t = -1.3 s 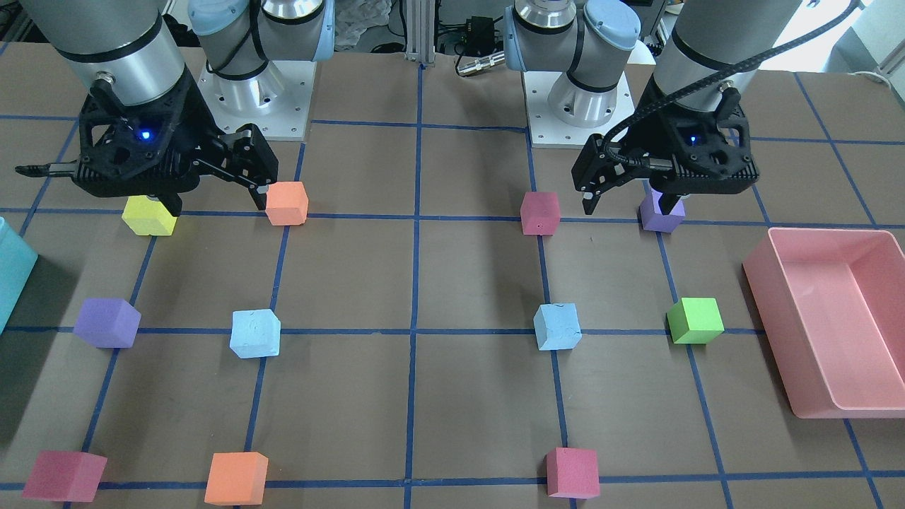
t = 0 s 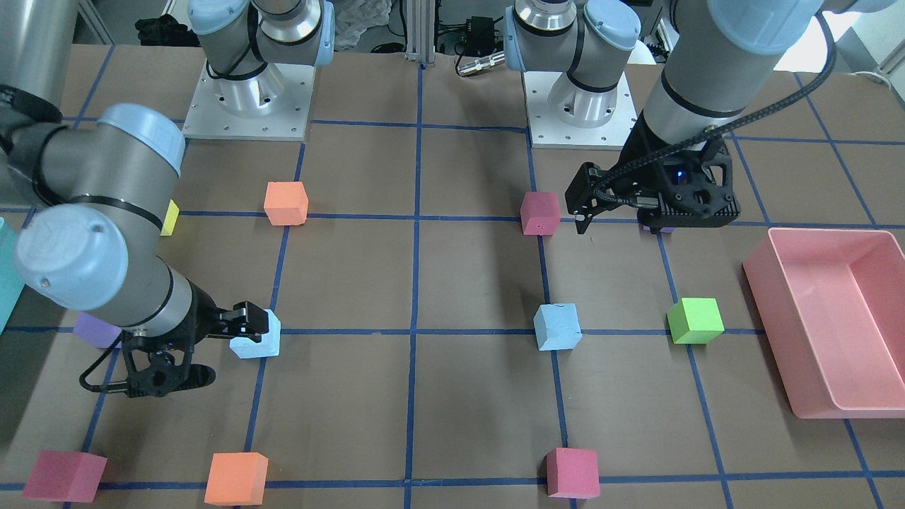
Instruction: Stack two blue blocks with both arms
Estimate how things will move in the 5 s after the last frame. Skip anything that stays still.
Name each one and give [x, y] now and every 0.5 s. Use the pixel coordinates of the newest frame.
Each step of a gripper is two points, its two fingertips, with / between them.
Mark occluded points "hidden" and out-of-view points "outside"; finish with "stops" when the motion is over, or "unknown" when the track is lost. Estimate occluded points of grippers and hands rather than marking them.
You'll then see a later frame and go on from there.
light blue block: [254, 334] [268, 342] [281, 351] [331, 377] [397, 410] [416, 420] [416, 420] [416, 420] [416, 420] hidden hidden
light blue block: [557, 327] [557, 327] [557, 327] [557, 327] [557, 327] [558, 332] [534, 353] [491, 386] [455, 409] [436, 409] [416, 409]
robot's left gripper: [644, 235]/[579, 235] [621, 281]/[563, 282] [598, 303]/[546, 304] [587, 314]/[538, 315] [576, 324]/[539, 327] [574, 332]/[545, 332] [580, 346]/[548, 347] [545, 371]/[510, 375] [466, 396]/[431, 403] [437, 403]/[402, 409] [436, 407]/[401, 413]
robot's right gripper: [259, 338]/[199, 347] [272, 326]/[223, 334] [281, 330]/[250, 335] [366, 366]/[336, 368] [426, 406]/[395, 404] [436, 405]/[389, 404] [424, 371]/[361, 370] [322, 254]/[246, 256] [283, 178]/[212, 181] [278, 185]/[204, 189] [269, 185]/[192, 189]

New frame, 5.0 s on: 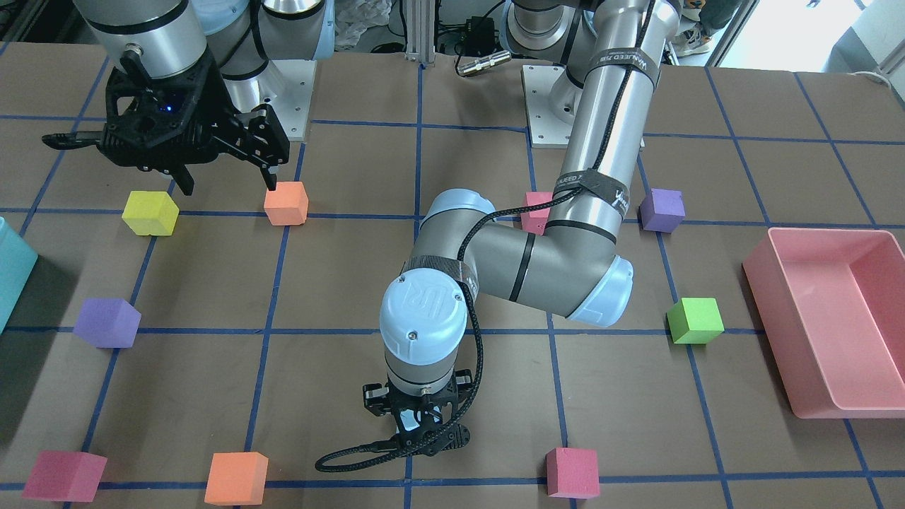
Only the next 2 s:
robot's left gripper: [436, 407]/[401, 413] [447, 391]/[383, 402] [531, 332]/[462, 338] [626, 240]/[556, 238] [652, 189]/[581, 188]

